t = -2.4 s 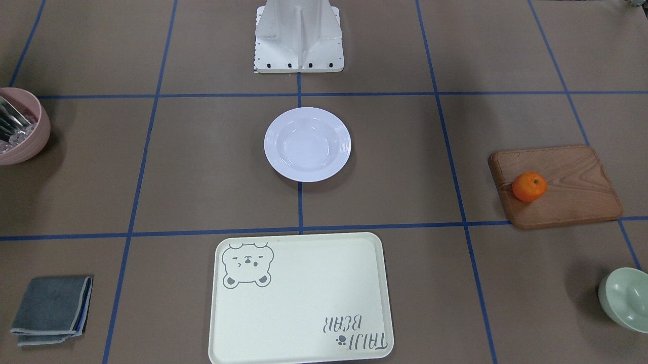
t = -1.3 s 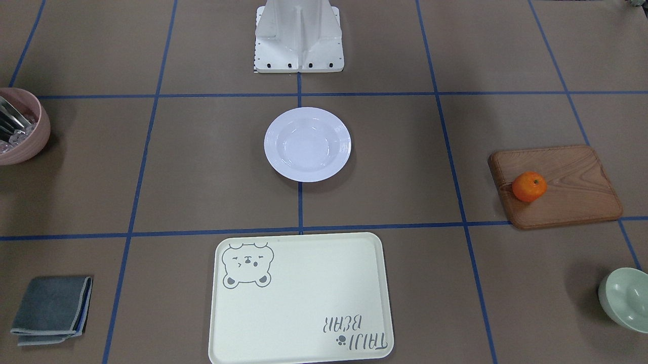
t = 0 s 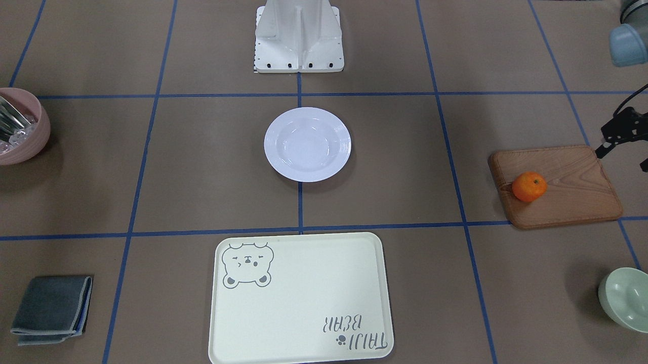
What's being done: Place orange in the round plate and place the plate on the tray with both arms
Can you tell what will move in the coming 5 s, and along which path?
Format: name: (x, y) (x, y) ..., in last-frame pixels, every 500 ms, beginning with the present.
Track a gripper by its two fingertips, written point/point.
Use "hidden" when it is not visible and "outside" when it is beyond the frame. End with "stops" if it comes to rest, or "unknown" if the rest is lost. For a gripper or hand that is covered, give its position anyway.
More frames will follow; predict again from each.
orange: (529, 187) (529, 187) (529, 187) (522, 187) (508, 186) (494, 186) (438, 175) (375, 161) (312, 148) stops
robot's left gripper: (641, 169)/(599, 157) (588, 181)/(549, 173) (560, 190)/(524, 181) (549, 193)/(515, 185) (540, 191)/(514, 185) (512, 189)/(484, 183) (429, 178)/(399, 176) (355, 156)/(327, 156) (325, 149)/(299, 149) (326, 146)/(293, 147) (367, 159)/(329, 157)
robot's right gripper: outside (35, 176)/outside (38, 176)/outside (38, 176)/outside (38, 176)/outside (39, 176)/outside (42, 177)/outside (43, 177)/outside (44, 177)/outside (47, 178)/outside (77, 174)/(38, 178)

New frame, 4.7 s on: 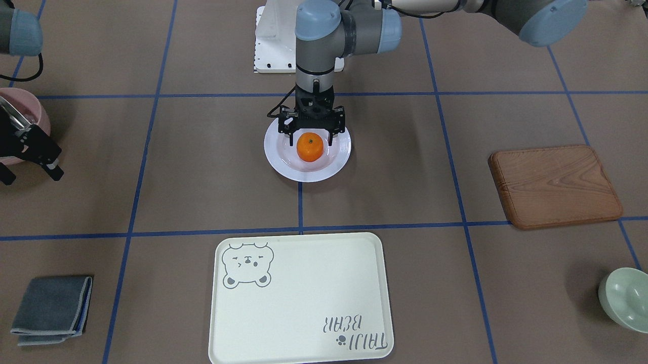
orange: (310, 147) (310, 147) (310, 147) (310, 147) (310, 147) (310, 147) (312, 148) (315, 150) (318, 153) (330, 159) (325, 218)
white round plate: (308, 145) (308, 145) (308, 145) (308, 145) (308, 145) (308, 145) (309, 145) (312, 147) (314, 149) (319, 149) (316, 205)
robot's left gripper: (330, 146)/(294, 146) (417, 173)/(377, 171) (559, 194)/(508, 189) outside/(626, 171) outside outside outside outside outside outside outside
robot's right gripper: (55, 178)/(10, 182) (99, 168)/(65, 171) (171, 144)/(146, 146) (230, 114)/(208, 119) (263, 98)/(245, 102) (283, 109)/(266, 111) (291, 126)/(276, 126) (288, 131)/(283, 131) (289, 130)/(287, 130) (292, 128)/(291, 128) (292, 165)/(291, 165)

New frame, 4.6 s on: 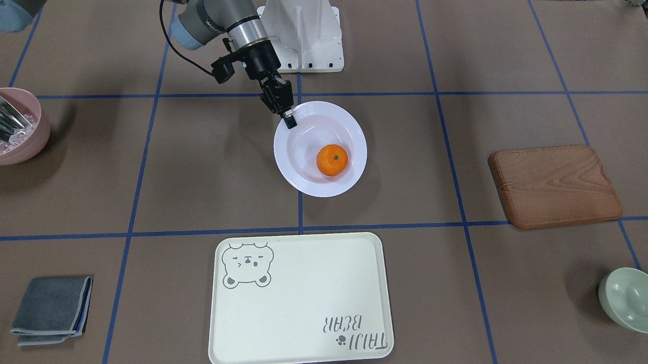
orange: (332, 160) (324, 227) (316, 295) (313, 318) stops
white round plate: (320, 149) (315, 214) (310, 280) (309, 302) stops
robot's right gripper: (292, 129)/(291, 129) (292, 177)/(292, 177) (287, 254)/(287, 254) (287, 273)/(286, 272) (297, 265)/(289, 257) (284, 253)/(255, 243) (185, 256)/(141, 251) outside outside outside outside

